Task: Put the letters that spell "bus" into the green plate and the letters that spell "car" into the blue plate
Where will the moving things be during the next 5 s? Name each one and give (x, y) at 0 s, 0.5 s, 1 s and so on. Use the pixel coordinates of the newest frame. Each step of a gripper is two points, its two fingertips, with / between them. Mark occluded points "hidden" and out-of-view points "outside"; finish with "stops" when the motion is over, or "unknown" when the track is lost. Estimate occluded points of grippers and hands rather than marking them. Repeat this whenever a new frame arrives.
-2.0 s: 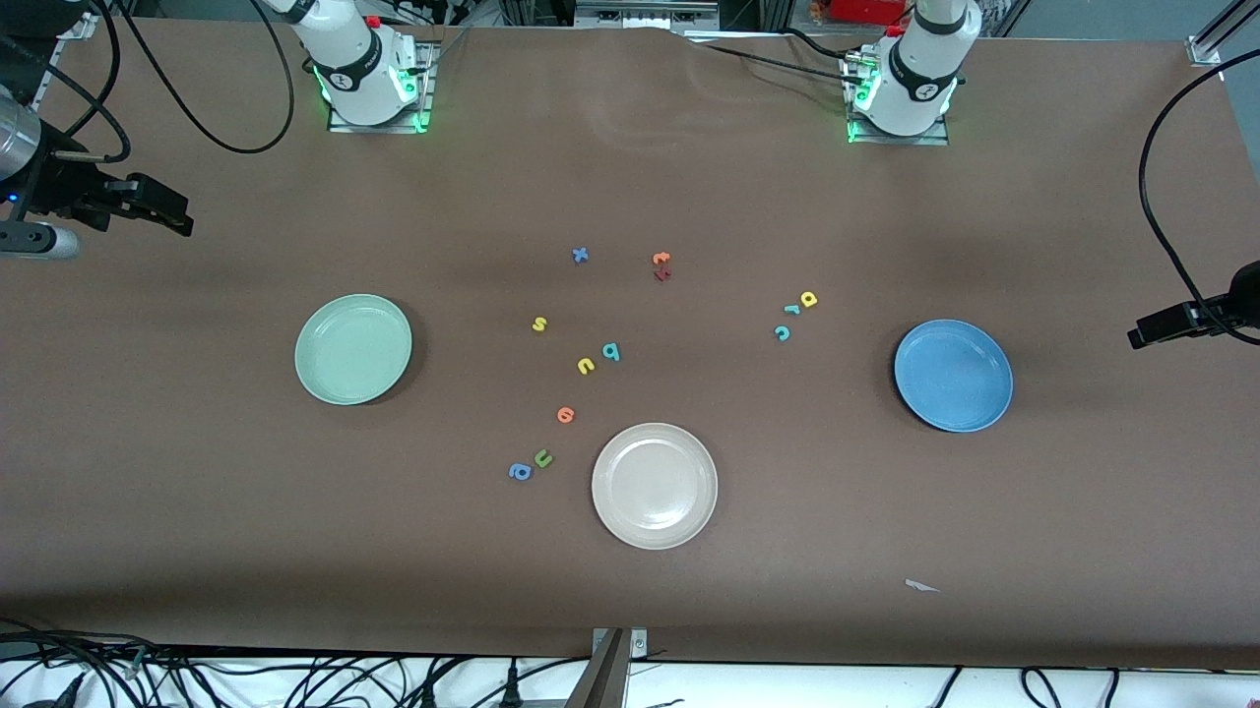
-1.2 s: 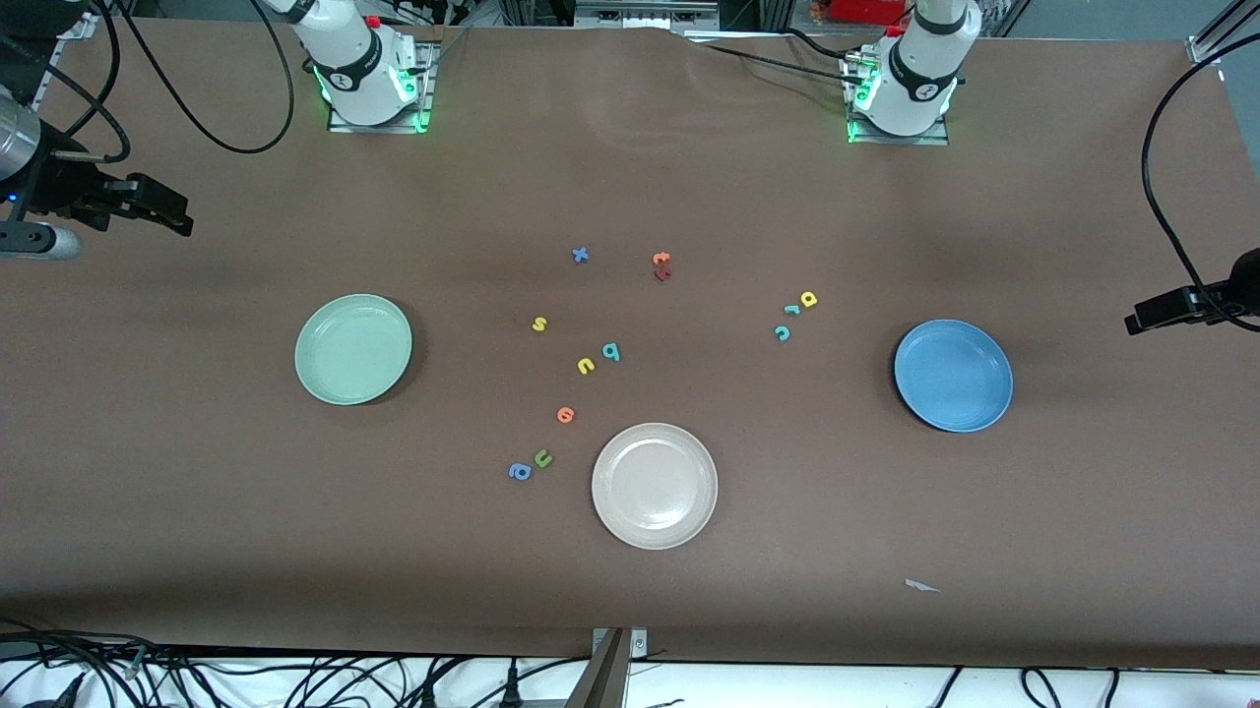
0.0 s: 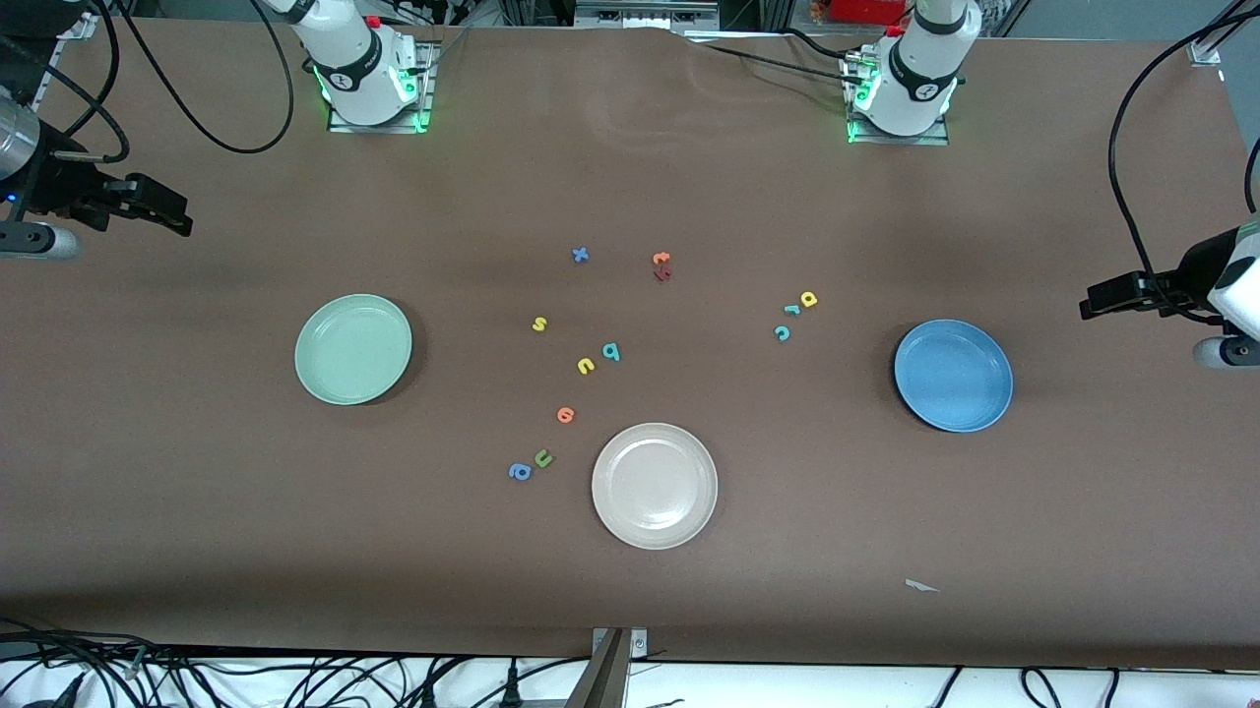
robot's left gripper: (1083, 311)/(1156, 309) (1080, 312)/(1152, 310) (1078, 312)/(1150, 310) (1077, 311)/(1149, 309) (1099, 310)/(1168, 307) (1091, 300)/(1157, 297) (1096, 296)/(1167, 293) (1098, 296)/(1170, 293) (1072, 298)/(1143, 295) (932, 327)/(995, 319) (852, 330)/(909, 325)
robot's right gripper: (112, 225)/(187, 230) (112, 225)/(187, 230) (109, 225)/(185, 230) (109, 225)/(185, 230) (110, 224)/(185, 230) (112, 222)/(187, 227) (113, 222)/(188, 227) (119, 220)/(193, 225) (271, 253)/(339, 251) (434, 270)/(491, 282) (490, 290)/(524, 298)

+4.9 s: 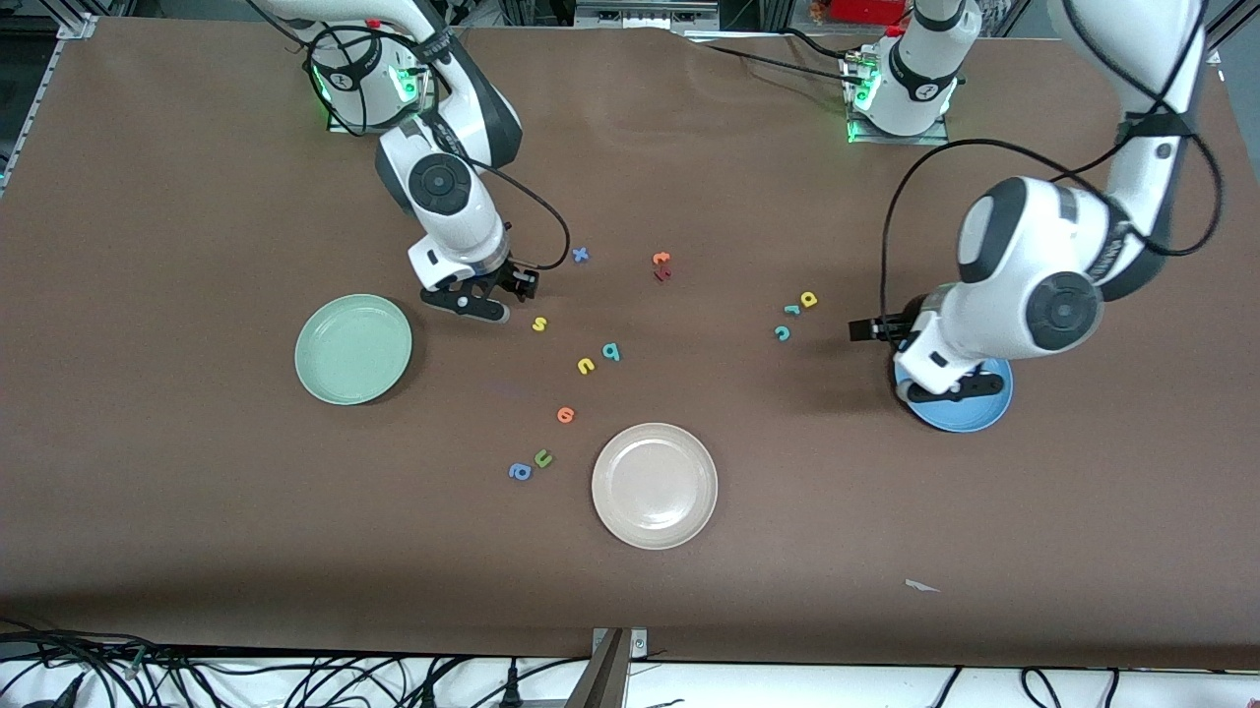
yellow letter a: (809, 299) hidden (809, 299) (809, 299) hidden hidden hidden hidden hidden (843, 326) (946, 339)
robot's left gripper: (859, 331)/(916, 326) (809, 307)/(861, 305) (795, 293)/(844, 293) (800, 289)/(836, 289) (795, 299)/(829, 297) (793, 298)/(823, 296) (795, 297)/(819, 296) (800, 297)/(814, 296) (799, 298)/(813, 297) (830, 323)/(845, 321) (942, 333)/(957, 331)
robot's right gripper: (485, 289)/(521, 298) (511, 301)/(544, 308) (518, 316)/(549, 322) (519, 326)/(543, 331) (525, 326)/(548, 331) (536, 328)/(549, 330) (520, 326)/(533, 329) (515, 326)/(532, 329) (530, 330)/(550, 332) (526, 327)/(546, 330) (529, 327)/(537, 328)

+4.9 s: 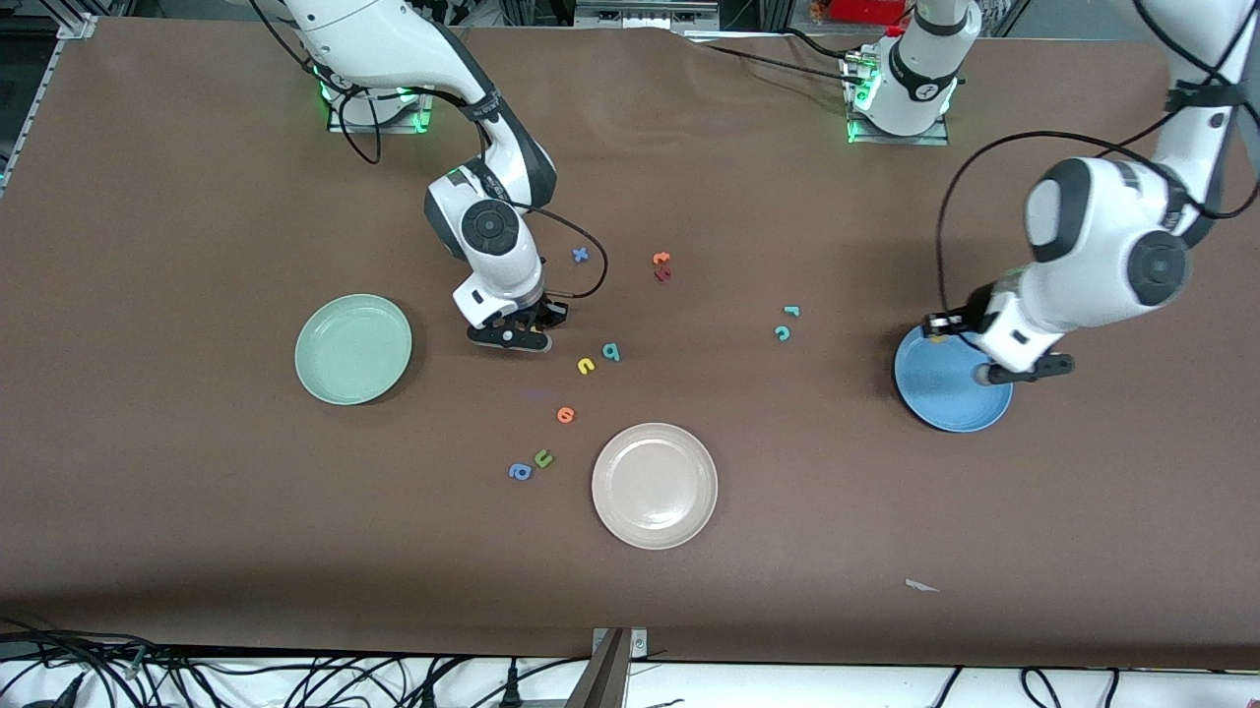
yellow letter s: (538, 326) hidden hidden hidden (331, 330) (331, 330) (331, 330) (331, 330) (331, 330) (331, 330) hidden
yellow letter a: (937, 336) (1013, 361) (989, 387) (978, 402) hidden (976, 405) stops
robot's left gripper: (929, 332)/(944, 330) (1001, 353)/(1016, 351) (992, 381)/(1007, 379) (984, 388)/(1018, 383) (896, 390)/(928, 380) (805, 369)/(836, 358) (768, 334)/(798, 327) (765, 330)/(793, 323) stops
robot's right gripper: (529, 327)/(538, 328) (499, 323)/(504, 324) (363, 327)/(369, 327) (345, 328)/(382, 323) (434, 305)/(487, 309) (475, 319)/(524, 337) (529, 336)/(563, 362) (557, 346)/(581, 369) (570, 355)/(592, 377) (578, 358)/(591, 371) (575, 360)/(585, 369)

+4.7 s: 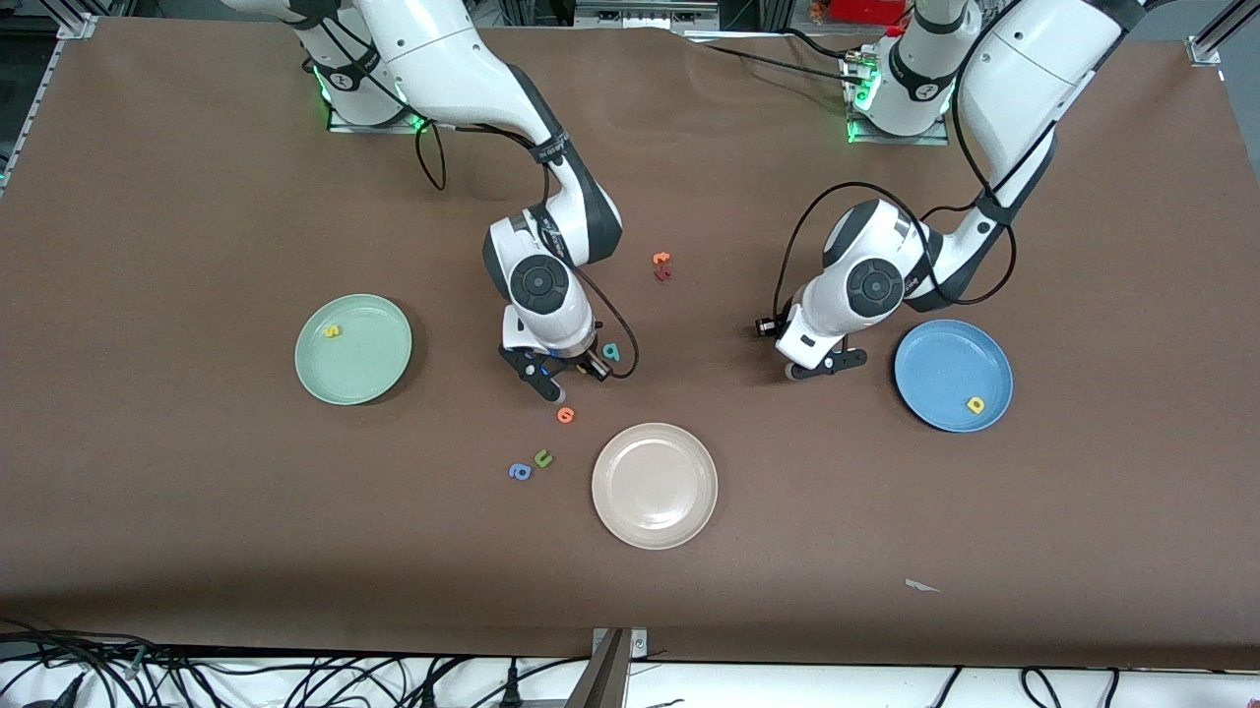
yellow letter u: (585, 366) hidden hidden hidden hidden hidden hidden (380, 324) (380, 324) (380, 324) hidden
robot's left gripper: (766, 331)/(789, 326) (771, 330)/(784, 327) (777, 338)/(789, 335) (847, 361)/(860, 357) (951, 363)/(964, 360) (968, 360)/(984, 357) (948, 362)/(985, 354) (843, 334)/(879, 324) (777, 311)/(810, 302) stops
robot's right gripper: (580, 359)/(590, 369) (558, 361)/(570, 369) (446, 344)/(460, 349) (363, 328)/(378, 331) (363, 320)/(412, 329) (485, 327)/(537, 336) (562, 340)/(613, 340) (593, 350)/(618, 349) (599, 347)/(618, 346) (607, 348)/(612, 347) (518, 348)/(523, 348)

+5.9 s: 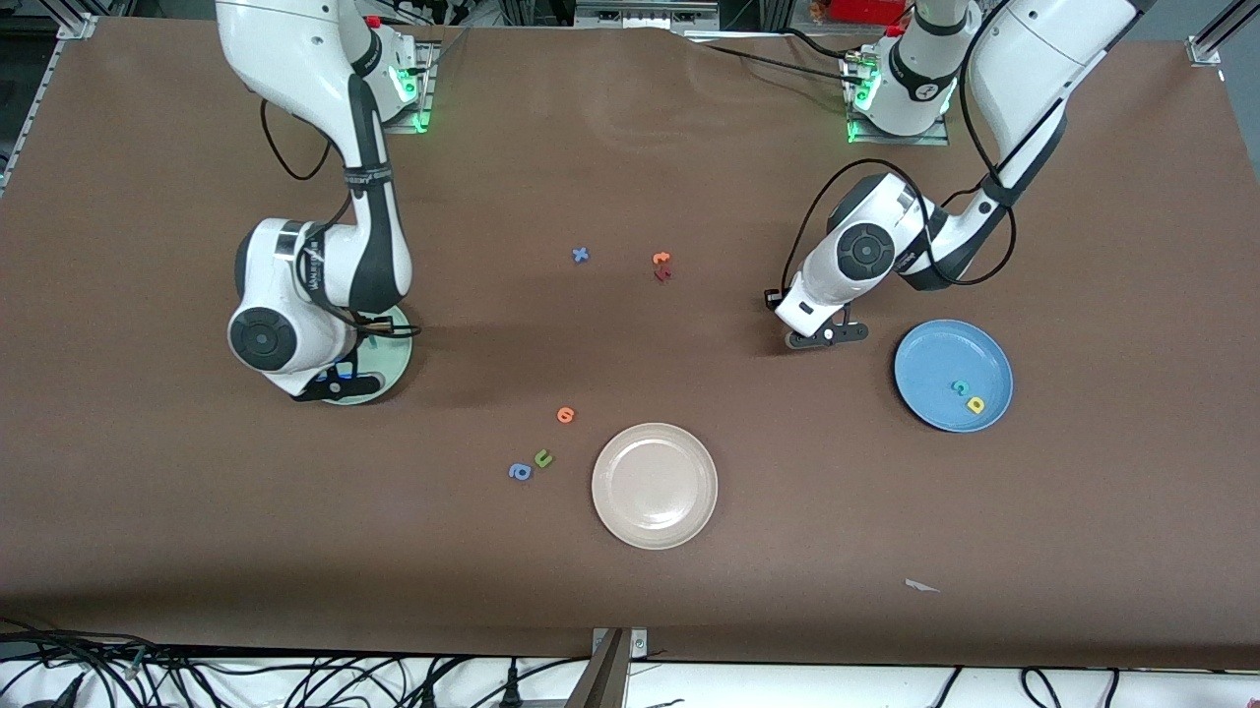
robot's left gripper: (781, 306)/(803, 304) (782, 306)/(801, 304) (782, 307)/(800, 305) (784, 307)/(798, 305) (784, 307)/(798, 305) (809, 338)/(823, 336) (876, 348)/(891, 346) (932, 349)/(949, 348) (937, 355)/(968, 353) (969, 372)/(1023, 367) (1045, 370)/(1115, 357)
robot's right gripper: (359, 327)/(371, 326) (338, 331)/(388, 324) (369, 349)/(425, 337) (353, 350)/(416, 339) (285, 287)/(358, 276) (291, 276)/(362, 267) (229, 273)/(299, 266) (127, 246)/(202, 247) (120, 223)/(196, 224) (119, 234)/(195, 239) (127, 233)/(203, 237)

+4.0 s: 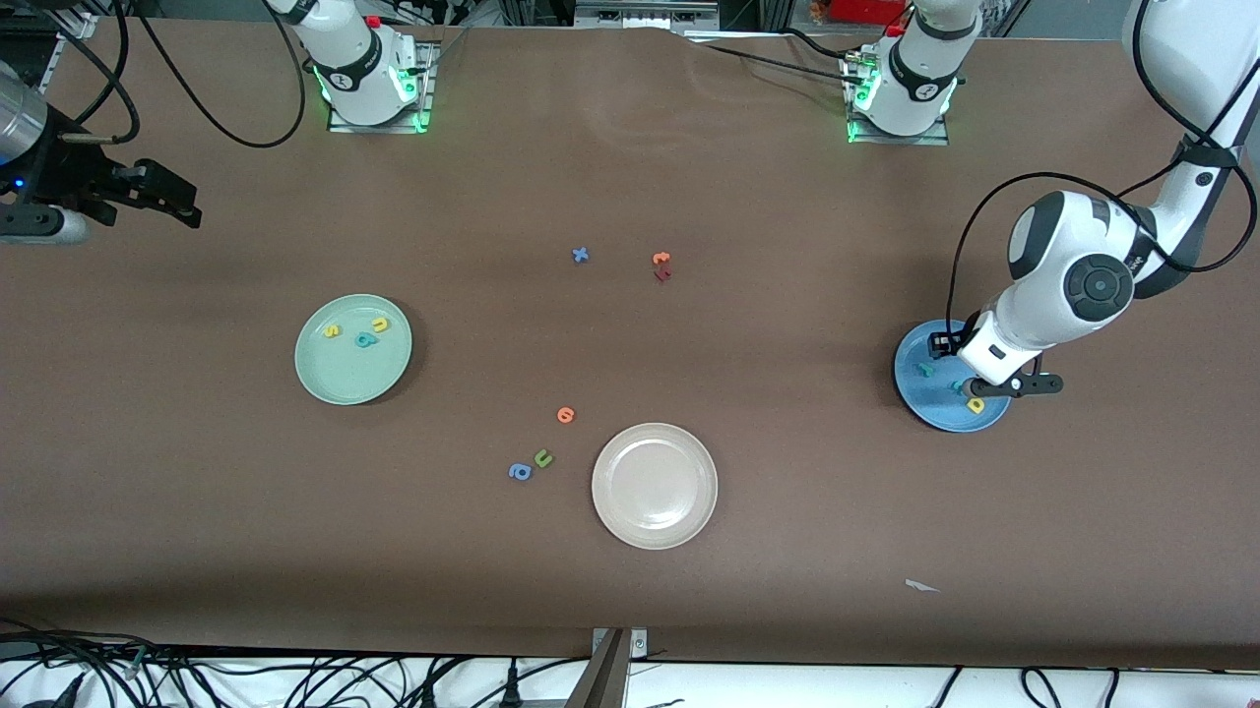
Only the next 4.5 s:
robot's left gripper: (937, 354)/(967, 352) (965, 371)/(1017, 366) (1042, 370)/(1112, 357) (1089, 358)/(1162, 340) (1107, 355)/(1181, 334) (1119, 345)/(1193, 324) (1124, 341)/(1199, 321) (1108, 340)/(1185, 323) stops

